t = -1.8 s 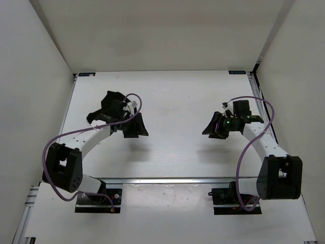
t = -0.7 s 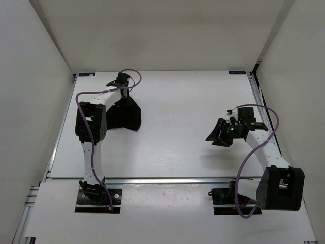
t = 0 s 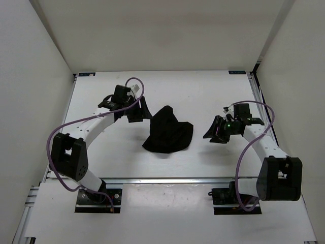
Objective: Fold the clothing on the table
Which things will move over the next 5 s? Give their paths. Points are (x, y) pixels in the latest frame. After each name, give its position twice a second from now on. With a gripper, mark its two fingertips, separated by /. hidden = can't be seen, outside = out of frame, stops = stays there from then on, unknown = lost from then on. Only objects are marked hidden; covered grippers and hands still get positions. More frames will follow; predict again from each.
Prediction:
black cloth: (168, 132) (168, 132) (168, 132) (172, 113) (173, 98) (160, 118) (148, 136) (148, 136) (148, 136) (159, 134) (159, 132)
robot's left gripper: (144, 120)/(153, 118) (157, 123)/(166, 122) (165, 116)/(165, 116) (193, 87)/(193, 87) (152, 104)/(152, 104) (137, 141)/(142, 137) (155, 129)/(163, 130) (155, 134)/(161, 136) (160, 139)/(164, 141) (173, 129)/(173, 129) (143, 109)/(143, 109)
robot's right gripper: (204, 137)/(209, 140) (190, 122)/(196, 124) (189, 119)/(196, 120) (201, 118)/(208, 121) (219, 120)/(226, 123) (201, 123)/(208, 125) (189, 121)/(196, 123) (203, 126)/(209, 128) (203, 127)/(210, 129) (202, 126)/(209, 129) (200, 126)/(207, 129)

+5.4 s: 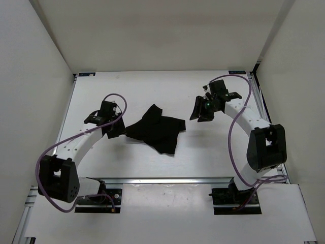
black cloth: (158, 130) (159, 129) (160, 128) (169, 117) (176, 110) (176, 110) (172, 117) (168, 124) (170, 123) (175, 122) (162, 133)
robot's left gripper: (119, 135)/(126, 133) (143, 135)/(152, 132) (146, 139)/(146, 139) (159, 118)/(164, 117) (164, 123)/(173, 119) (154, 129)/(163, 125) (147, 129)/(156, 125) (147, 133)/(154, 129) (155, 141)/(156, 140) (185, 106)/(185, 106) (139, 139)/(139, 139)
robot's right gripper: (191, 119)/(197, 121) (187, 118)/(194, 119) (193, 124)/(200, 123) (196, 134)/(203, 134) (199, 118)/(205, 120) (188, 114)/(192, 115) (171, 130)/(171, 130) (180, 127)/(182, 127) (194, 121)/(197, 121) (214, 124)/(216, 125) (211, 126)/(213, 127)

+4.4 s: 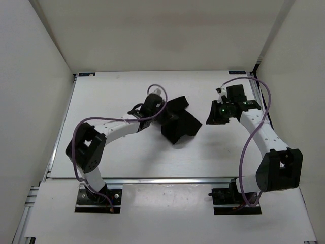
black cloth: (178, 119) (165, 130) (152, 141) (153, 142) (153, 143) (152, 145) (156, 144) (158, 144) (153, 147) (152, 147) (155, 134)
robot's left gripper: (177, 118)/(177, 118) (142, 114)/(142, 114) (128, 153)/(128, 153) (129, 156)/(129, 156) (129, 159)/(129, 159) (129, 159)/(129, 159) (129, 151)/(140, 144) (136, 158)/(144, 153) (124, 165)/(132, 158) (130, 169)/(133, 166) (132, 139)/(132, 139)
robot's right gripper: (207, 122)/(209, 123) (212, 126)/(215, 126) (195, 132)/(198, 132) (184, 149)/(187, 149) (182, 146)/(185, 146) (177, 148)/(178, 149) (189, 144)/(189, 144) (186, 151)/(186, 151) (178, 159)/(178, 159) (178, 159)/(178, 159) (183, 137)/(183, 137)

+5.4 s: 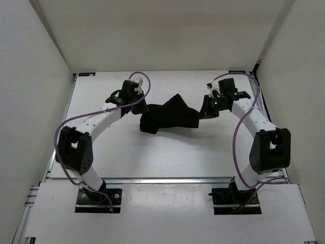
black cloth: (169, 115) (171, 120) (169, 125) (166, 131) (177, 137) stops
robot's left gripper: (149, 111)/(149, 111) (148, 125)/(148, 125) (148, 78)/(148, 78) (139, 109)/(139, 109) (150, 115)/(157, 113) (151, 108)/(159, 106) (146, 117)/(155, 115) (150, 117)/(156, 115) (157, 119)/(157, 119) stops
robot's right gripper: (197, 118)/(197, 118) (201, 139)/(201, 139) (210, 85)/(210, 85) (208, 118)/(208, 118) (205, 111)/(208, 112) (197, 115)/(203, 116) (201, 125)/(207, 127) (204, 125)/(209, 126) (207, 124)/(212, 125) (203, 118)/(207, 120) (198, 120)/(198, 120)

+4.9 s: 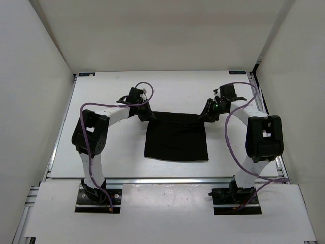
black cloth: (177, 137) (177, 130) (178, 102) (176, 116) (180, 117) (182, 90) (175, 125) (172, 147) (172, 142) (172, 133) (172, 132)
robot's left gripper: (156, 119)/(156, 119) (156, 101)/(156, 101) (149, 89)/(149, 89) (147, 104)/(147, 104) (149, 103)/(149, 103) (153, 69)/(153, 69) (144, 152)/(146, 149) (152, 131)/(152, 131) (150, 132)/(150, 132) (148, 117)/(153, 114) (136, 133)/(142, 130)
robot's right gripper: (198, 119)/(200, 120) (202, 92)/(202, 92) (212, 90)/(212, 90) (208, 103)/(208, 103) (211, 101)/(211, 101) (214, 67)/(214, 67) (200, 147)/(203, 149) (194, 137)/(194, 137) (195, 134)/(195, 134) (199, 108)/(199, 108) (195, 133)/(201, 136)

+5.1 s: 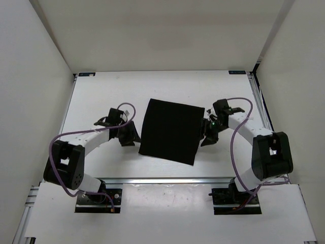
black cloth: (172, 132) (172, 132) (172, 132) (171, 128) (173, 135) (177, 138) (181, 136) (183, 132) (184, 130) (185, 129) (188, 129)
robot's left gripper: (135, 144)/(141, 141) (139, 151)/(141, 150) (141, 153)/(141, 153) (142, 151)/(142, 151) (145, 140)/(145, 140) (142, 152)/(142, 152) (155, 131)/(155, 131) (157, 124)/(157, 124) (156, 118)/(156, 118) (158, 116)/(159, 116) (158, 109)/(161, 105)
robot's right gripper: (195, 142)/(201, 145) (194, 148)/(199, 151) (193, 157)/(197, 160) (193, 156)/(193, 156) (196, 143)/(196, 143) (197, 165)/(197, 165) (201, 151)/(201, 151) (205, 136)/(205, 136) (206, 131)/(206, 131) (209, 133)/(209, 133) (216, 123)/(217, 125)

